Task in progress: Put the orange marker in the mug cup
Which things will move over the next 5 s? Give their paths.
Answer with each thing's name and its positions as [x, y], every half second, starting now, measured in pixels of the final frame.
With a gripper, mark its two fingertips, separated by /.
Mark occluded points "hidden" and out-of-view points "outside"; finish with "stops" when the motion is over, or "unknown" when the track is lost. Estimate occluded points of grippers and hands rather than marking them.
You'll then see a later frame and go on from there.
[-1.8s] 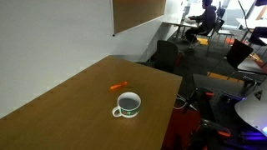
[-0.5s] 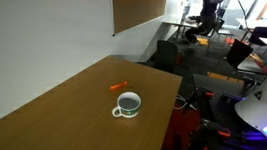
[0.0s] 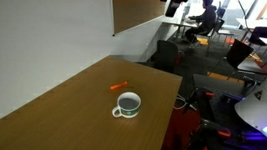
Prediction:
gripper: [162, 1]/[168, 15] [145, 15]/[154, 28] [140, 26]/[151, 38] [138, 27]/[147, 39] [133, 40]/[142, 50] [129, 51]/[140, 59] [125, 61]/[136, 69] [125, 66]/[134, 73] [124, 67]/[134, 74] [122, 67]/[130, 74] [118, 72]/[126, 78]

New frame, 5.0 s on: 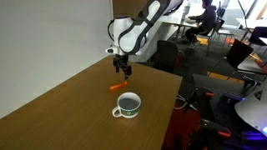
orange marker: [118, 85] [118, 85] [118, 85] [118, 85] [118, 85] [118, 85] [118, 85] [117, 79] [114, 73] [113, 74] [116, 75]
gripper: [118, 72]/[126, 78] [118, 76]/[126, 82] [116, 80]/[124, 85] [116, 82]/[123, 87] [116, 84]/[122, 88] [117, 85]/[120, 87] [118, 85]/[119, 86] [116, 79]/[117, 80] [112, 73]/[114, 74] [112, 74]/[115, 75] [115, 78]/[118, 79]

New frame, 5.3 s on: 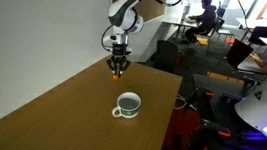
orange marker: [117, 76] [120, 78] [125, 78] [129, 81] [133, 85] [137, 87] [137, 91] [134, 96] [133, 98] [130, 107] [130, 107]
gripper: [116, 78]/[119, 79] [119, 82]/[123, 82] [123, 80]/[126, 80] [128, 82]/[131, 82] [131, 87]/[134, 86] [135, 89]/[139, 88] [136, 93]/[140, 91] [132, 99]/[135, 97] [130, 101]/[134, 99] [123, 99]/[137, 94] [118, 91]/[136, 86]

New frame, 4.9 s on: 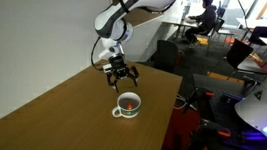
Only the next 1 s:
gripper: [119, 93]/[136, 88] [119, 86]/[137, 81] [130, 84]/[149, 77]

